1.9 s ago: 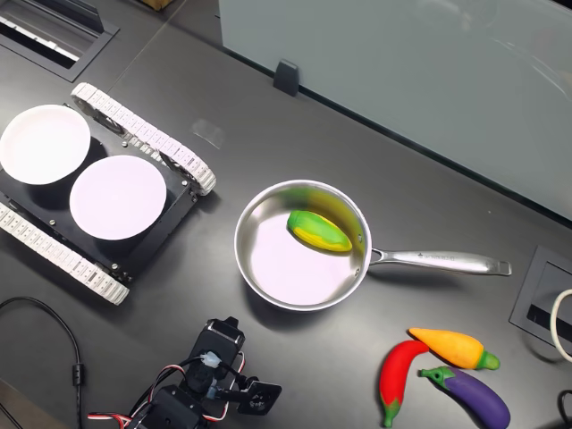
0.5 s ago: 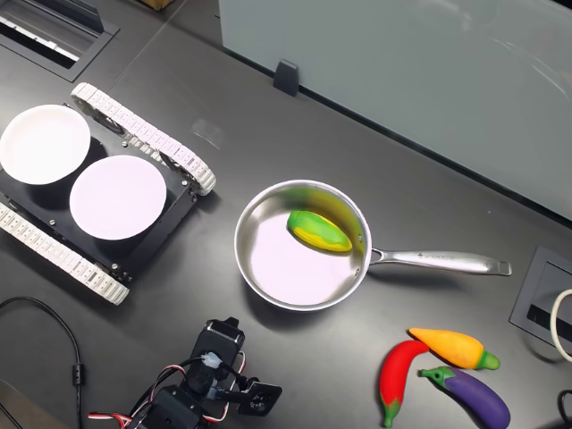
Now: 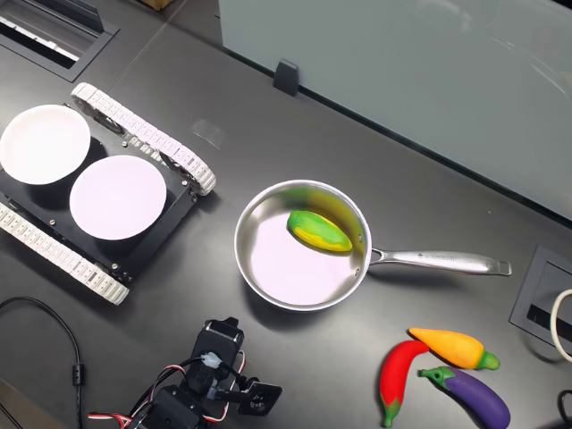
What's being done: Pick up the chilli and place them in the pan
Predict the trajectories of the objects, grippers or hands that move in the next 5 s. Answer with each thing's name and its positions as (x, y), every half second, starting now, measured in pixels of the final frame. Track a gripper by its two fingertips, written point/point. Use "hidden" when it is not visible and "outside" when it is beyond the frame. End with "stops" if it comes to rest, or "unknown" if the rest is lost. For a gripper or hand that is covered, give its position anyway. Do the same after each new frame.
black robot gripper: (232, 319)/(230, 324) (229, 315)/(226, 321) (231, 307)/(228, 312) (237, 296)/(235, 302) (264, 286)/(261, 292) (314, 288)/(310, 294) (366, 304)/(362, 309) (401, 327)/(397, 332) (419, 341)/(413, 349) (426, 341)/(414, 375) (414, 335)/(410, 394)

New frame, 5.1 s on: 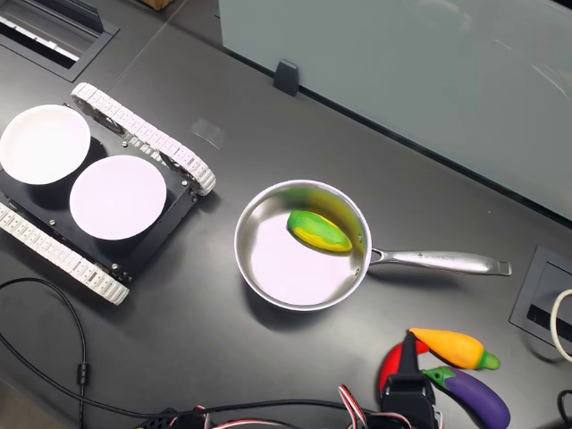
red toy chilli: (397, 378) (397, 378) (397, 378) (397, 378) (400, 376) (404, 372) (397, 373) (403, 355) (403, 342) (393, 321) (363, 286)
black robot gripper: (410, 333)/(408, 397) (390, 339)/(407, 400) (381, 349)/(409, 399) (376, 355)/(412, 398) (385, 353)/(413, 393) (402, 349)/(414, 384) (398, 358)/(404, 387) (409, 336)/(405, 366) (413, 324)/(404, 352) (408, 305)/(395, 332) (381, 272)/(367, 297)

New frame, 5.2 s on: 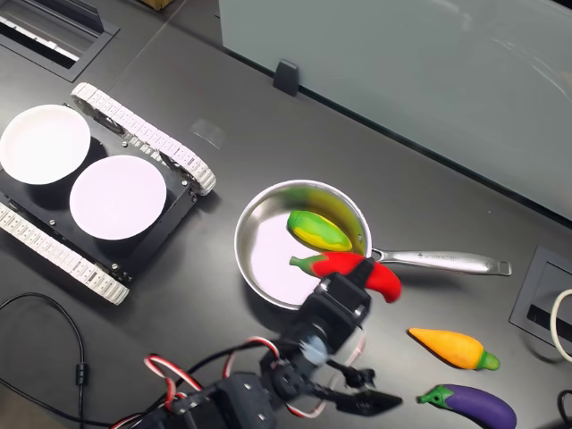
red toy chilli: (351, 272) (309, 239) (300, 234) (300, 234) (301, 239) (300, 245) (299, 263) stops
black robot gripper: (370, 259)/(356, 283) (322, 223)/(310, 249) (313, 221)/(303, 245) (312, 221)/(302, 245) (313, 227)/(303, 250) (313, 225)/(301, 253) (314, 211)/(293, 256) (306, 205)/(284, 258) (293, 219)/(271, 271) (266, 243)/(247, 292) (246, 263)/(230, 306)

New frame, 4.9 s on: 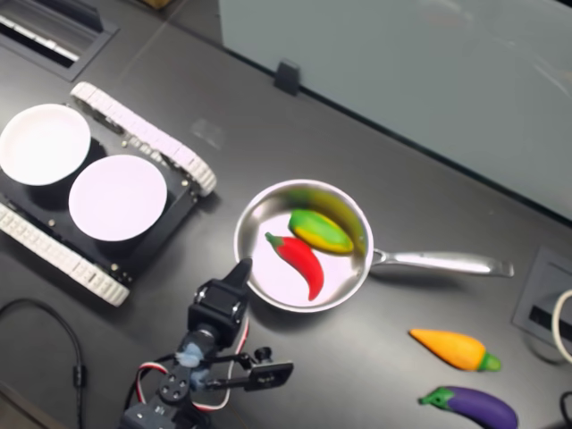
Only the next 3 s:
black robot gripper: (248, 260)/(231, 306) (240, 277)/(228, 310) (233, 294)/(225, 314) (230, 308)/(226, 318) (230, 314)/(227, 320) stops

